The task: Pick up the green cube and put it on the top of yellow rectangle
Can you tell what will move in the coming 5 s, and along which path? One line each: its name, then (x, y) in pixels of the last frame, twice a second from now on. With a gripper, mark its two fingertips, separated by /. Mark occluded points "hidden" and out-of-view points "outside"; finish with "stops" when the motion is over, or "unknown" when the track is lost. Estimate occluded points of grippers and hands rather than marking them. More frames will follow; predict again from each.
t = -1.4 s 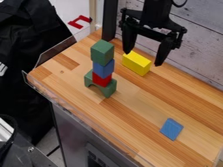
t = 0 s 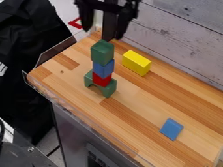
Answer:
green cube: (102, 53) (102, 53) (102, 53) (102, 53) (102, 53) (103, 54) (103, 54) (133, 33) (138, 37) (137, 47) (135, 58)
black robot gripper: (86, 31)/(118, 39) (76, 34)/(109, 41) (78, 37)/(108, 44) (81, 44)/(110, 52) (84, 52)/(113, 61) (89, 59)/(111, 65) (90, 61)/(110, 67) (120, 37)/(140, 45) (125, 41)/(144, 49) (124, 51)/(142, 59) (123, 62)/(140, 69)

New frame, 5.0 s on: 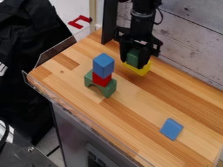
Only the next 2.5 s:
green cube: (135, 58) (137, 56) (138, 53) (139, 55) stops
black robot gripper: (123, 62)/(140, 69) (125, 60)/(141, 67) (126, 57)/(143, 64) (125, 56)/(147, 64) (121, 50)/(146, 58) (116, 25)/(144, 34)

